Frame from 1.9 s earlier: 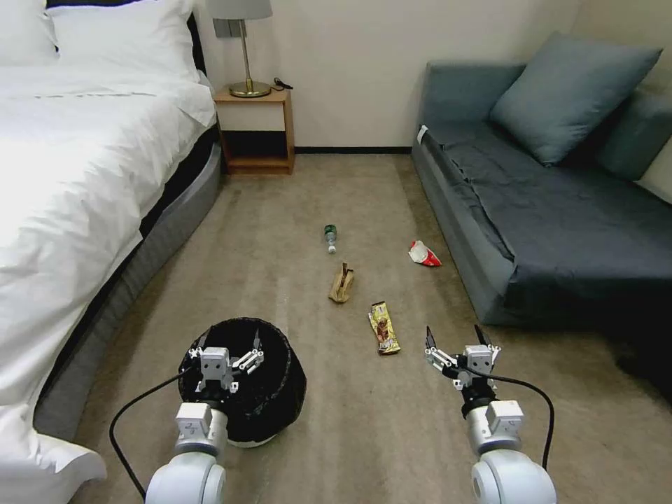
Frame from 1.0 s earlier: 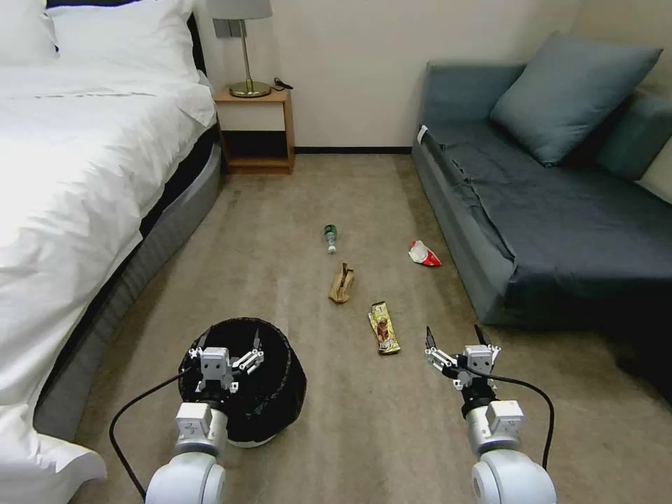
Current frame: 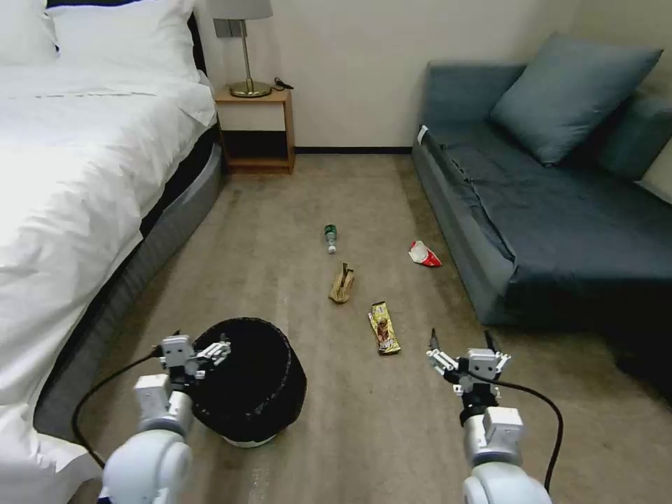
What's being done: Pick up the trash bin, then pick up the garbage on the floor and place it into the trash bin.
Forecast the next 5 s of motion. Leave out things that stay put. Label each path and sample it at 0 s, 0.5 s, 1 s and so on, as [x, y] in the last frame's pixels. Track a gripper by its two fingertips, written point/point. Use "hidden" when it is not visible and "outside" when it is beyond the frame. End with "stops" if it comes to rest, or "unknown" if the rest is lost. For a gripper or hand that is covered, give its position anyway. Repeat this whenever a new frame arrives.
trash bin with black liner: [244, 382] [244, 382] [244, 382] [244, 381] [245, 380] [236, 369] [210, 335] [205, 335] [204, 334] stops
yellow snack wrapper: [384, 328] [384, 328] [384, 328] [384, 328] [384, 328] [384, 328] [384, 329] [384, 338] [389, 364] [393, 389] [395, 404]
crumpled brown paper bag: [341, 283] [341, 283] [341, 283] [341, 283] [341, 283] [341, 283] [341, 284] [340, 292] [342, 311] [343, 330] [343, 342]
robot's left gripper: [177, 338]/[224, 332] [159, 369]/[207, 356] [165, 383]/[209, 369] [183, 384]/[205, 376] [198, 379]/[200, 378] [177, 361]/[179, 360] [153, 334]/[156, 333] [148, 335]/[151, 334] stops
robot's right gripper: [486, 336]/[434, 334] [478, 340]/[426, 340] [478, 339]/[427, 338] [475, 337]/[424, 337] [477, 336]/[426, 335] [479, 330]/[428, 327] [474, 321]/[423, 321] [469, 321]/[418, 322] [468, 322]/[417, 323] [464, 323]/[415, 324] [456, 322]/[410, 325]

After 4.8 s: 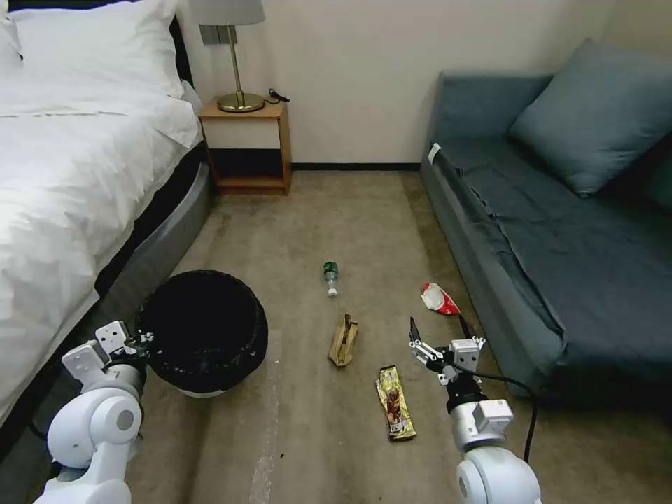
trash bin with black liner: [202, 333] [196, 335] [189, 340] [184, 343] [182, 341] [183, 339] [186, 338] [203, 333] [237, 338] [239, 339] [232, 335]
yellow snack wrapper: [395, 403] [396, 406] [396, 407] [396, 407] [398, 409] [402, 407] [406, 404] [390, 355] [295, 304] [235, 324] hidden
robot's left gripper: [147, 333]/[150, 332] [142, 334]/[144, 333] [136, 342]/[138, 341] [129, 346]/[131, 345] [127, 343]/[130, 341] [130, 340]/[132, 339] [132, 340]/[134, 339] [146, 333]/[149, 332] [192, 332]/[194, 332] [192, 333]/[194, 332] [187, 331]/[189, 330]
robot's right gripper: [461, 320]/[413, 323] [432, 344]/[393, 343] [425, 389]/[390, 390] [419, 402]/[385, 404] [413, 410]/[389, 412] [410, 408]/[398, 409] [405, 409]/[405, 410] [406, 356]/[406, 356] [303, 286]/[303, 286] [234, 325]/[234, 325] [246, 318]/[229, 326]

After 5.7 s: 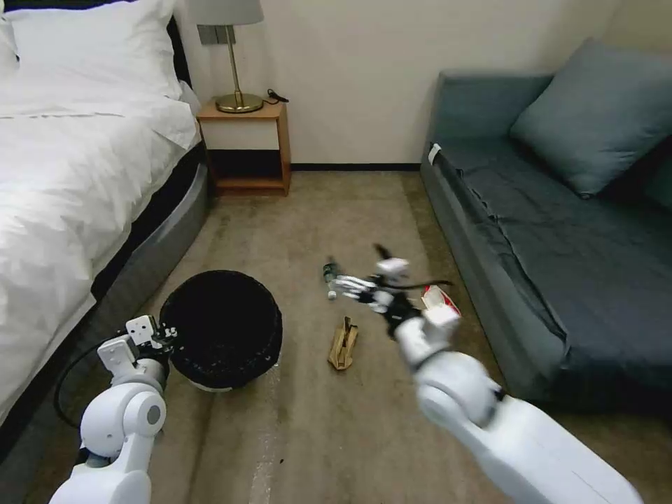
trash bin with black liner: [222, 331] [220, 331] [218, 330] [217, 329] [216, 329] [216, 329] [215, 332] [212, 334] stops
crumpled brown paper bag: [343, 343] [343, 343] [343, 347] [342, 368] [342, 381] [342, 403] [342, 408] [342, 408] [343, 408] [350, 406] [354, 372]
robot's left gripper: [170, 326]/[172, 325] [170, 325]/[173, 324] [166, 326]/[169, 325] [165, 326]/[167, 325] [166, 326]/[168, 325] [165, 326]/[167, 325] [164, 330]/[166, 329] [159, 331]/[161, 330] stops
robot's right gripper: [388, 246]/[342, 260] [456, 285]/[401, 292] [465, 300]/[408, 302] [459, 300]/[404, 303] [451, 299]/[397, 303] [445, 300]/[393, 304] [404, 351]/[364, 346] [377, 408]/[340, 405] [367, 417]/[335, 416] [363, 416]/[349, 416] [363, 389]/[363, 389]

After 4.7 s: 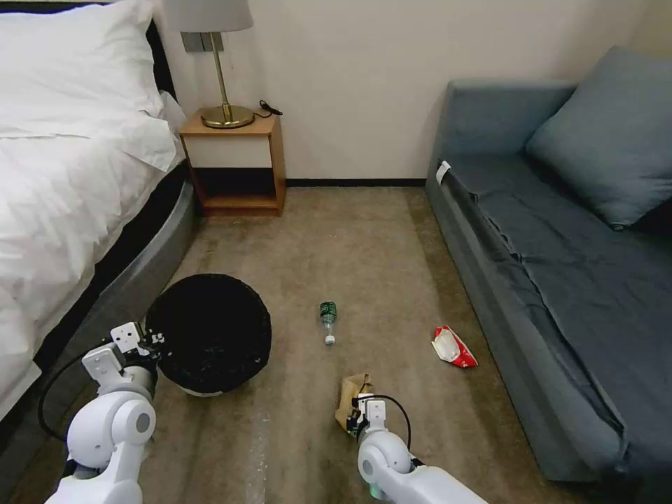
crumpled brown paper bag: [354, 404] [354, 351] [229, 277] [224, 319] [230, 332] [237, 345] stops
robot's right gripper: [362, 413]/[356, 413] [357, 351]/[357, 351] [235, 293]/[235, 293] [236, 331]/[231, 333] [248, 302]/[219, 306] [361, 245]/[317, 255] [448, 276]/[399, 286] [462, 311]/[408, 317] [463, 311]/[409, 316] [460, 307]/[407, 313] [457, 304]/[405, 311]

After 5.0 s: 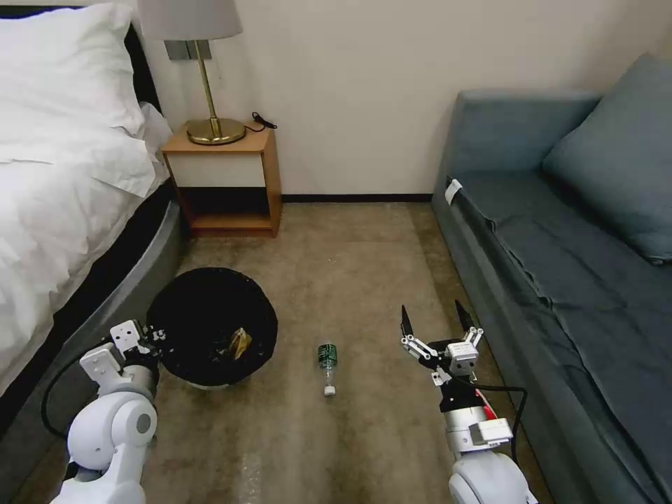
trash bin with black liner: [212, 329] [216, 325] [219, 322] [223, 321] [225, 321] [228, 322] [227, 320] stops
crumpled brown paper bag: [237, 344] [241, 343] [245, 342] [248, 342] [250, 343] [252, 345] [252, 343] [250, 340] [250, 338] [255, 336] [250, 339]
robot's left gripper: [159, 328]/[161, 327] [164, 327]/[166, 326] [165, 321]/[167, 320] [170, 312]/[172, 311] [169, 318]/[171, 317] [177, 319]/[179, 318] [171, 317]/[173, 316] [171, 313]/[173, 313] [171, 312]/[173, 312] [177, 310]/[180, 310] [172, 317]/[174, 317]
robot's right gripper: [457, 304]/[405, 311] [469, 308]/[418, 316] [470, 317]/[426, 332] [496, 337]/[459, 359] [464, 357]/[432, 381] [468, 337]/[431, 357] [472, 338]/[435, 357] [482, 345]/[445, 364] [482, 344]/[445, 360] [496, 336]/[458, 352] [465, 330]/[427, 343]

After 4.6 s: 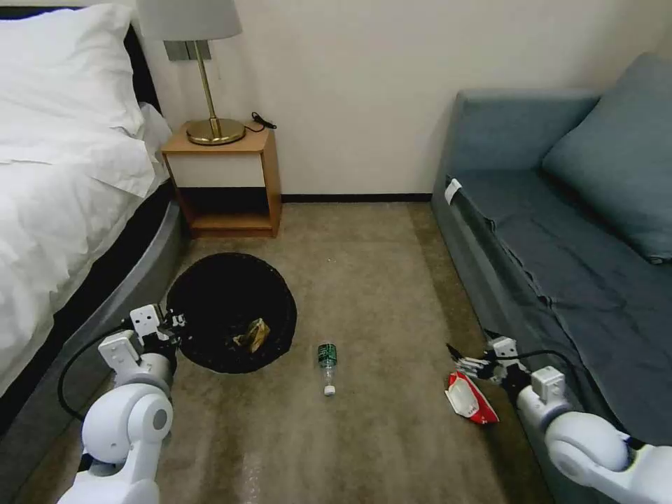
trash bin with black liner: [231, 313] [225, 317] [219, 321] [217, 318] [216, 314] [218, 309] [219, 305] [218, 307] [218, 310] stops
yellow snack wrapper: [243, 339] [235, 343] [227, 348] [225, 345] [224, 341] [225, 335] [227, 331] [226, 333] [225, 336] stops
crumpled brown paper bag: [256, 336] [249, 340] [242, 344] [240, 341] [239, 337] [240, 332] [243, 328] [243, 331] [242, 334] stops
robot's left gripper: [178, 311]/[180, 310] [171, 318]/[174, 318] [167, 320]/[169, 319] [167, 316]/[169, 316] [164, 312]/[166, 311] [164, 305]/[166, 304] [166, 302]/[169, 301] [171, 308]/[173, 308] [165, 306]/[167, 305] [164, 310]/[167, 309] [160, 310]/[162, 309]
robot's right gripper: [488, 332]/[450, 346] [465, 331]/[426, 344] [458, 308]/[416, 311] [493, 291]/[438, 286] [498, 284]/[440, 282] [465, 299]/[416, 301] [477, 329]/[437, 339] [480, 364]/[444, 378] [460, 381]/[427, 396] [469, 382]/[437, 397] [461, 387]/[431, 404]

